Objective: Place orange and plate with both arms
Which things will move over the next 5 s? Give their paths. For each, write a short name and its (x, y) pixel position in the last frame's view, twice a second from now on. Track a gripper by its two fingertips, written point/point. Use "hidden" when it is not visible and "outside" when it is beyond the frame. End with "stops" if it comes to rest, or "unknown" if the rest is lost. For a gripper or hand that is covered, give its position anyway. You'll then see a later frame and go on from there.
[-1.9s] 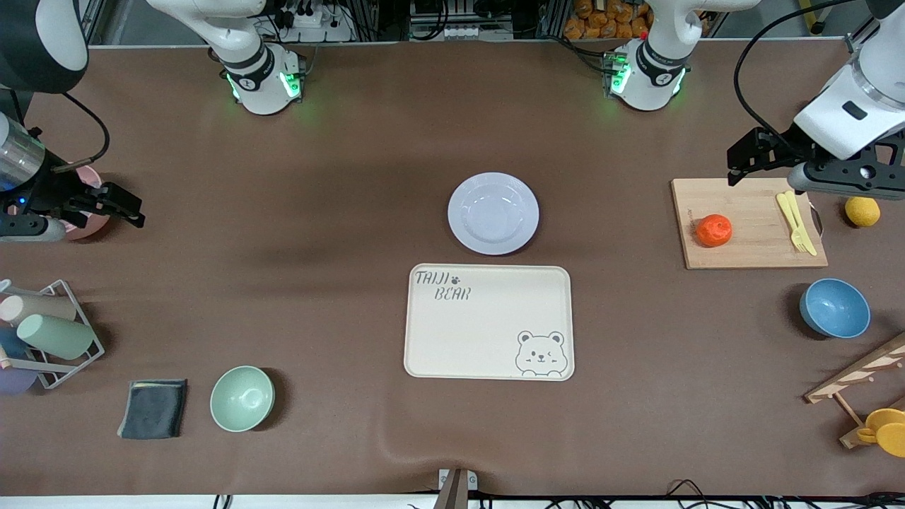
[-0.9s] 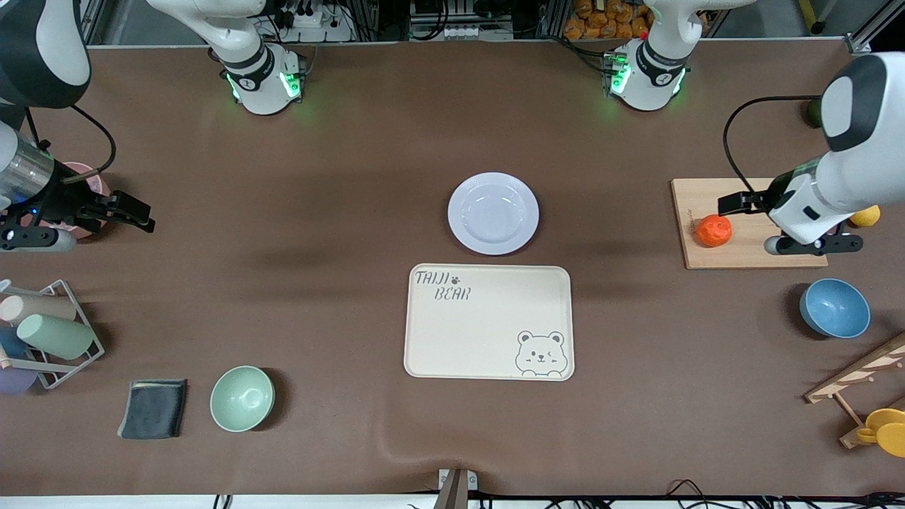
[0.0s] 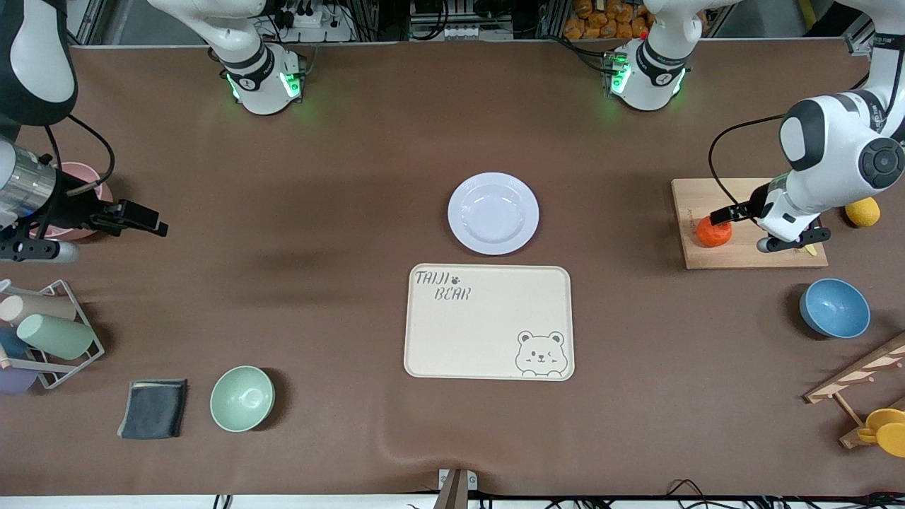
orange: (714, 230) (714, 230) (714, 230) (714, 230) (717, 237) (690, 231) (595, 204) hidden hidden hidden hidden
robot's left gripper: (714, 222)/(750, 213) (707, 232)/(740, 220) (700, 234)/(733, 223) (697, 236)/(725, 227) (701, 240)/(727, 234) (680, 232)/(710, 227) (581, 203)/(611, 197) (507, 189)/(536, 183) (486, 213)/(511, 204) (471, 211)/(501, 202) (474, 224)/(509, 210)
robot's right gripper: (122, 231)/(164, 231) (132, 231)/(174, 230) (147, 234)/(188, 232) (151, 235)/(190, 233) (158, 234)/(196, 232) (169, 234)/(204, 232) (180, 233)/(213, 231) (216, 237)/(244, 235) (285, 247)/(309, 249) (334, 240)/(351, 242) (366, 236)/(381, 234)

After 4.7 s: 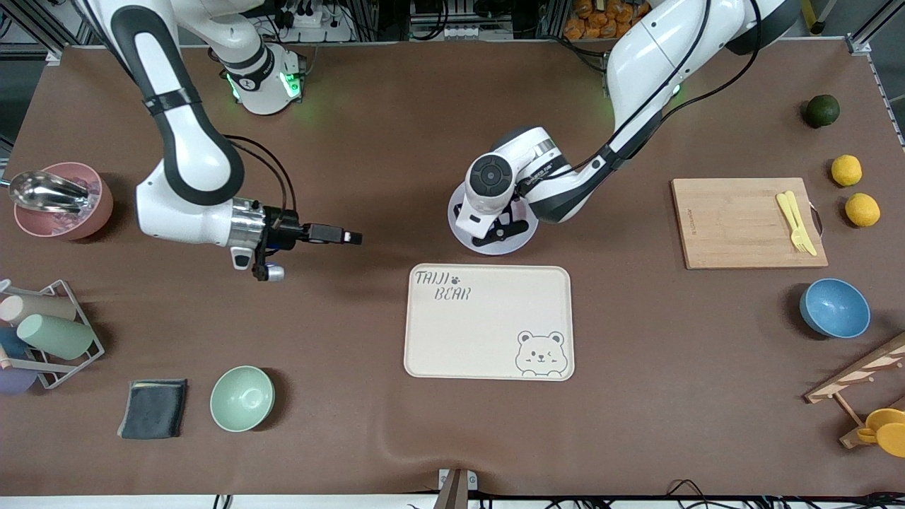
orange: hidden (484, 212) (484, 212) (484, 212) (484, 212) (484, 212) (486, 212) (508, 224) (518, 238) (519, 262) (516, 299)
white round plate: (493, 213) (493, 213) (493, 213) (493, 213) (493, 213) (493, 213) (495, 213) (497, 215) (505, 224) (510, 245) (508, 285)
robot's left gripper: (469, 213)/(502, 202) (488, 236)/(524, 220) (566, 280)/(604, 259) (654, 281)/(698, 262) (712, 249)/(763, 238) (749, 189)/(807, 185) (750, 178)/(809, 177) (739, 175)/(796, 177) (729, 179)/(786, 183) stops
robot's right gripper: (347, 238)/(363, 238) (376, 236)/(391, 233) (404, 237)/(415, 234) (424, 233)/(434, 229) (438, 226)/(448, 222) (443, 229)/(452, 226) (455, 222)/(461, 220) (461, 223)/(462, 222) (468, 228)/(469, 228) (464, 250)/(464, 250) (462, 302)/(462, 302)

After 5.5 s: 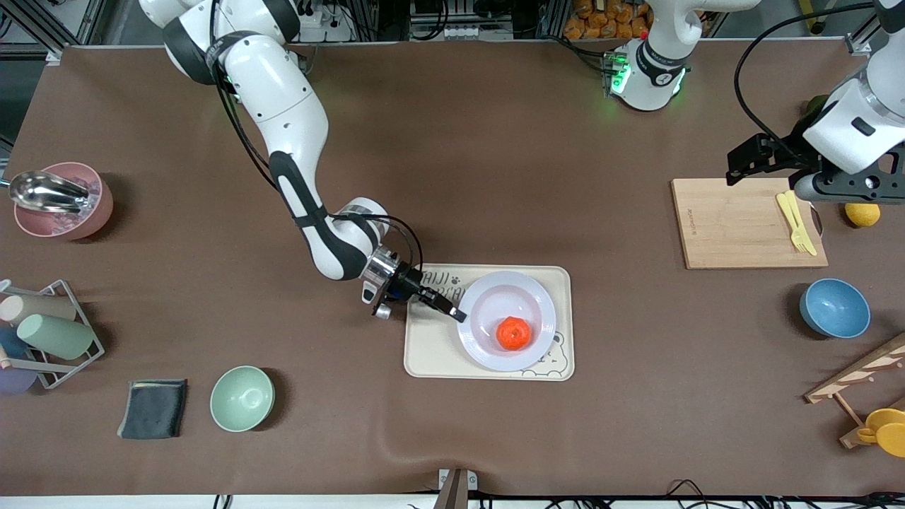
robot's right gripper: (465, 318)/(466, 319) (460, 323)/(462, 324) (448, 327)/(454, 328) (434, 325)/(443, 331) (391, 325)/(406, 334) (325, 321)/(345, 330) (232, 320)/(256, 322) (152, 308)/(183, 303) (100, 248)/(147, 244) (79, 218)/(131, 217) (85, 214)/(139, 212)

